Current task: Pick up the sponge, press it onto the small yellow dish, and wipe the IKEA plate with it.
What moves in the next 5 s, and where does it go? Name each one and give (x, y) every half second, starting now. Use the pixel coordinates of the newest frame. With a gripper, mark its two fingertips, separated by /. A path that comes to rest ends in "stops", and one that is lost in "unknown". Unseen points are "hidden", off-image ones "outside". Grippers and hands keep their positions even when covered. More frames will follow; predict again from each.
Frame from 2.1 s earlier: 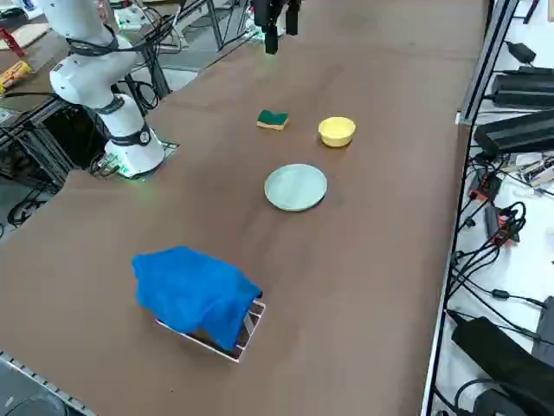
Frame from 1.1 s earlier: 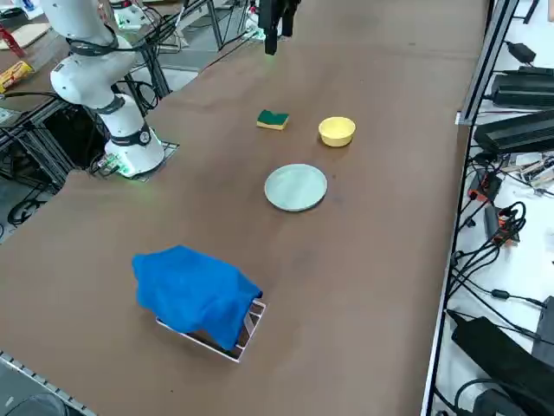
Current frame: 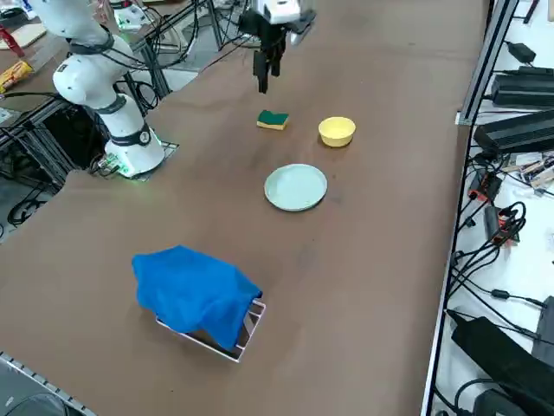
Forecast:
gripper: (263, 92)/(275, 76) (263, 100)/(275, 86) (270, 104)/(283, 90) (271, 114)/(281, 100) (268, 122)/(278, 108) (266, 120)/(277, 107) (264, 123)/(274, 110) (264, 126)/(274, 114) (264, 128)/(273, 116) (268, 125)/(271, 121) (268, 122)/(270, 120)

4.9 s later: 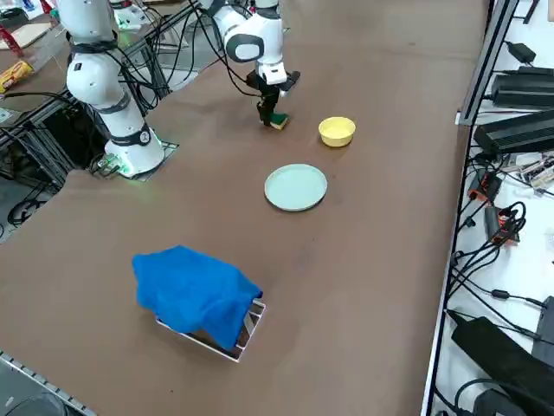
green and yellow sponge: (274, 119) (278, 110) (283, 102) (291, 98) (304, 98) (317, 99) (321, 106) (325, 113) (328, 119) (330, 124) (331, 126)
gripper: (268, 123)/(270, 121) (268, 122)/(270, 119) (273, 113)/(274, 111) (284, 94)/(286, 92) (300, 96)/(301, 94) (309, 102)/(310, 99) (316, 110)/(318, 106) (318, 117)/(320, 114) (320, 121)/(322, 118) (323, 126)/(324, 122) (324, 129)/(325, 126)

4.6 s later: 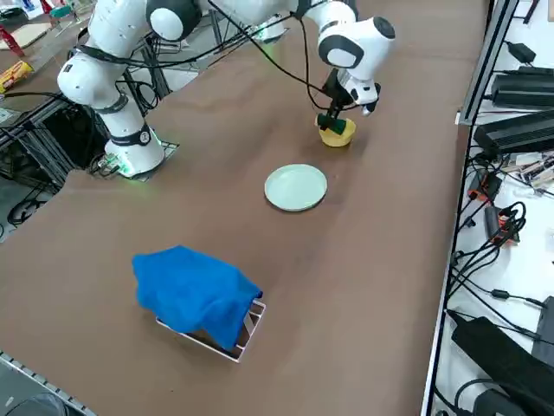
green and yellow sponge: (331, 125) (331, 127) (331, 128) (331, 129) (331, 129) (331, 129) (331, 129) (333, 126) (332, 122) (325, 121) (318, 120)
gripper: (324, 127)/(325, 124) (324, 129)/(325, 126) (324, 131)/(325, 128) (323, 132)/(324, 129) (323, 132)/(324, 129) (323, 133)/(324, 129) (323, 133)/(324, 129) (326, 131)/(326, 128) (331, 119)/(331, 116) (327, 109)/(328, 106) (314, 115)/(315, 112)

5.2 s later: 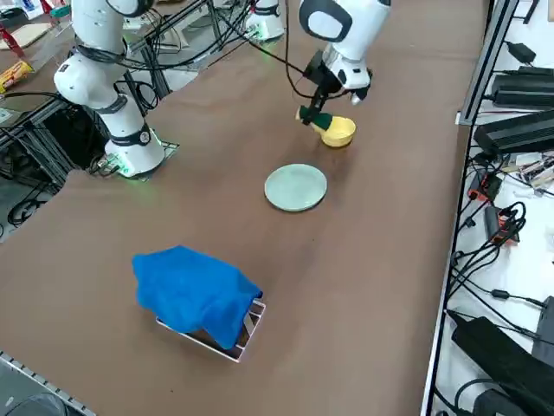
green and yellow sponge: (314, 120) (305, 142) (291, 164) (283, 177) (281, 183) (280, 188) (287, 191) (294, 194) (300, 191) (306, 183) (302, 177)
gripper: (306, 121)/(308, 118) (296, 145)/(298, 141) (281, 171)/(282, 167) (275, 178)/(277, 174) (273, 182)/(275, 178) (271, 192)/(272, 188) (275, 197)/(276, 193) (284, 201)/(286, 197) (296, 193)/(297, 189) (301, 183)/(302, 179) (295, 177)/(296, 174)

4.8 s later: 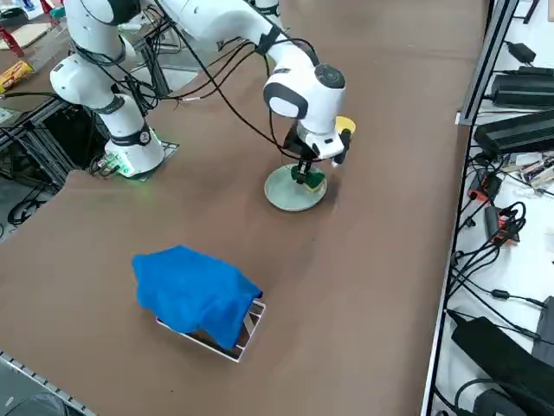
green and yellow sponge: (308, 179) (295, 175) (284, 178) (277, 186) (284, 192) (296, 190) (304, 184) (305, 178) (300, 175) (290, 178) (280, 182)
gripper: (300, 180)/(301, 177) (288, 175)/(289, 171) (275, 181)/(276, 177) (270, 191)/(272, 187) (277, 196)/(278, 191) (288, 197)/(289, 193) (299, 186)/(300, 182) (300, 179)/(301, 176) (294, 177)/(296, 174) (281, 180)/(283, 176) (273, 186)/(274, 182)

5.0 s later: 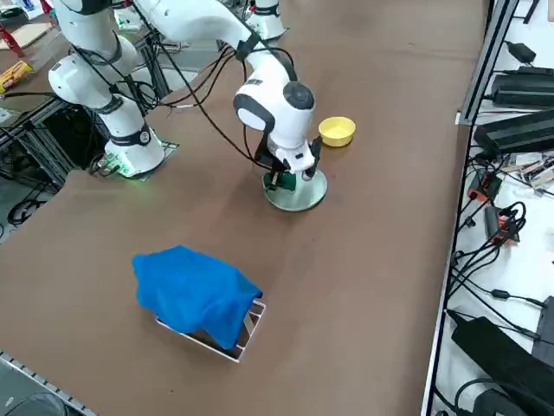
green and yellow sponge: (280, 182) (287, 185) (295, 189) (303, 192) (306, 177) (309, 162) (305, 143) (295, 121) (284, 99) (277, 101) (274, 107)
gripper: (273, 186)/(274, 182) (272, 194)/(273, 190) (282, 201)/(283, 197) (296, 198)/(296, 193) (303, 186)/(304, 182) (306, 172)/(307, 168) (294, 144)/(295, 141) (279, 119)/(280, 116) (277, 101)/(278, 99) (273, 107)/(275, 104) (269, 112)/(271, 109)

